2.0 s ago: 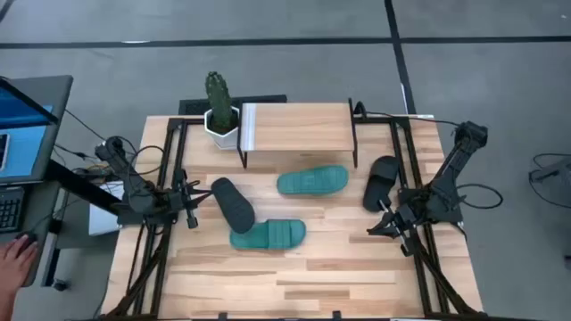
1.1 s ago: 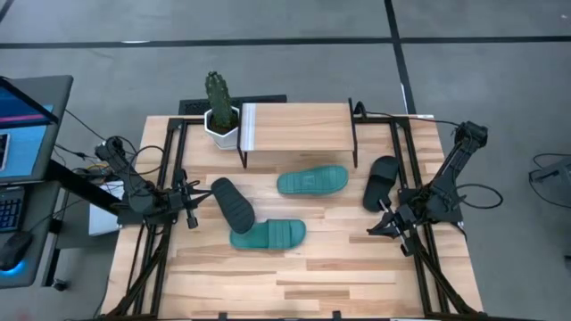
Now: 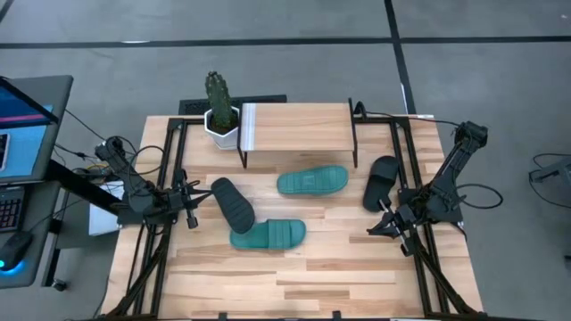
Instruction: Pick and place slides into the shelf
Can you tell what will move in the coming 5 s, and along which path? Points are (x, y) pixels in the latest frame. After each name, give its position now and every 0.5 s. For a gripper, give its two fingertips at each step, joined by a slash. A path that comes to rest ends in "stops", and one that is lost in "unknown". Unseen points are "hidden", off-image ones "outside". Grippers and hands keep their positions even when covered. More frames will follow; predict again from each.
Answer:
robot's right gripper: (369, 234)/(369, 234) (369, 234)/(369, 234) (369, 234)/(369, 234) (369, 234)/(369, 234) (366, 229)/(366, 229) (365, 198)/(365, 198) (376, 166)/(376, 166) (381, 158)/(381, 158) (387, 174)/(387, 174) (371, 169)/(371, 169) (380, 187)/(380, 187)

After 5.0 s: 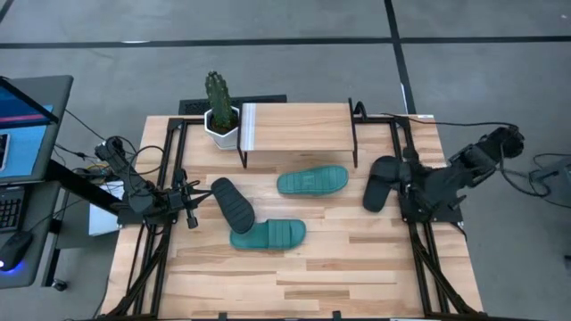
robot's right gripper: (380, 187)/(380, 187) (383, 200)/(383, 200) (376, 211)/(376, 211) (374, 214)/(374, 214) (370, 217)/(374, 208) (369, 214)/(374, 201) (369, 213)/(374, 200) (369, 207)/(370, 205) (382, 210)/(382, 209) (384, 205)/(385, 204) (370, 200)/(370, 200)

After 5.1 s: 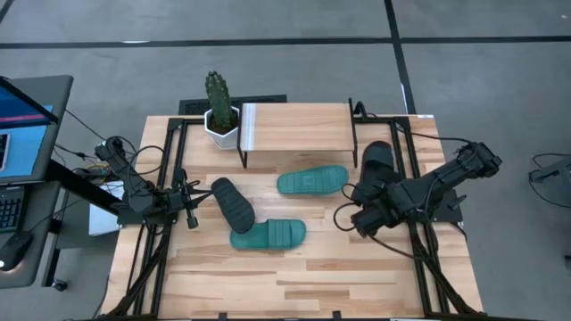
black slide sandal: (375, 172) (367, 146) (350, 119) (330, 116) (326, 115) (321, 115) (317, 121) (316, 124) stops
robot's right gripper: (368, 197)/(368, 197) (360, 170)/(360, 169) (342, 146)/(342, 146) (318, 145)/(318, 144) (316, 139)/(316, 139) (319, 143)/(319, 143) (317, 148)/(317, 148) (317, 152)/(317, 152) stops

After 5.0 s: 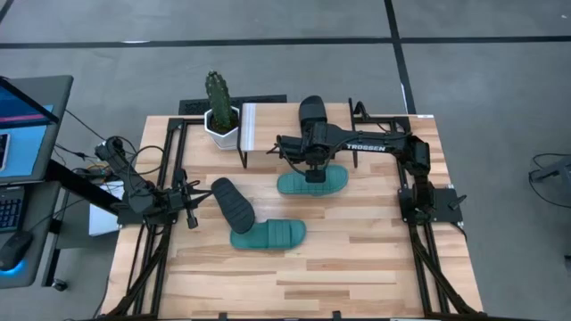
robot's left gripper: (215, 192)/(215, 192) (215, 192)/(215, 192) (215, 192)/(215, 192) (215, 192)/(215, 192) (215, 192)/(215, 192) (215, 192)/(215, 192) (215, 192)/(215, 192) (215, 194)/(215, 194) (215, 216)/(215, 216) (215, 215)/(215, 215) (225, 224)/(225, 224)
robot's right gripper: (314, 154)/(314, 151) (312, 156)/(312, 149) (315, 161)/(315, 149) (316, 168)/(315, 152) (308, 172)/(309, 154) (347, 114)/(357, 95) (353, 154)/(358, 139) (350, 183)/(350, 168) (343, 189)/(344, 175) stops

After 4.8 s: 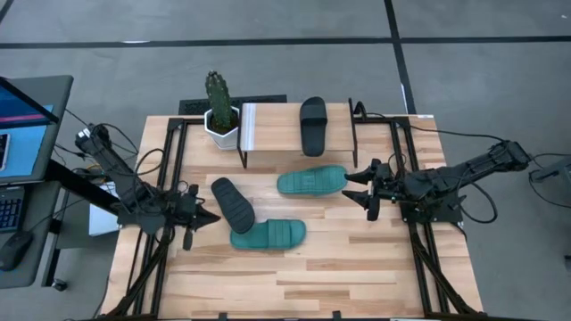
robot's left gripper: (222, 219)/(222, 219) (229, 217)/(229, 217) (240, 214)/(240, 218) (249, 218)/(248, 226) (247, 236)/(245, 244) (243, 229)/(240, 237) (243, 225)/(241, 232) (242, 219)/(241, 225) (236, 213)/(236, 215) (243, 202)/(243, 204) (242, 205)/(243, 207)
robot's right gripper: (342, 192)/(344, 178) (342, 194)/(344, 180) (344, 197)/(347, 183) (347, 201)/(350, 186) (349, 203)/(351, 189) (349, 204)/(352, 189) (350, 204)/(352, 189) (350, 204)/(352, 189) (350, 204)/(352, 189) (350, 204)/(353, 189) (354, 203)/(358, 190)

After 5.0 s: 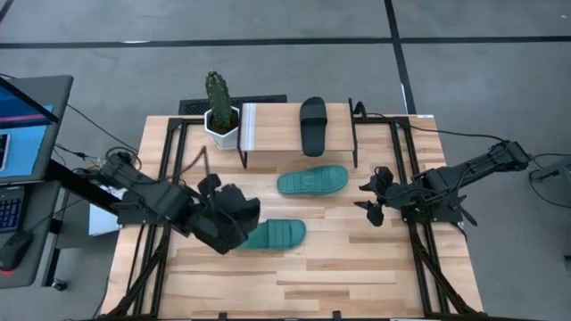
black slide sandal: (239, 209) (240, 217) (235, 222) (228, 222) (223, 220) (218, 220) (213, 222) (208, 224) stops
green slide sandal: (268, 235) (267, 234) (265, 231) (252, 222) (245, 217) stops
robot's left gripper: (242, 205)/(243, 207) (244, 218)/(245, 220) (235, 207)/(236, 208) (221, 194)/(222, 195) (211, 188)/(216, 193) (193, 183)/(200, 190) (203, 187)/(210, 195) (218, 192)/(225, 201) (209, 190)/(214, 201) (195, 214)/(197, 225) (202, 251)/(202, 262)
robot's right gripper: (354, 203)/(358, 190) (354, 204)/(358, 191) (355, 206)/(359, 193) (355, 206)/(359, 193) (355, 206)/(359, 193) (354, 206)/(358, 193) (349, 205)/(353, 193) (343, 202)/(344, 190) (314, 197)/(317, 183) (302, 190)/(307, 175) (307, 194)/(313, 179)

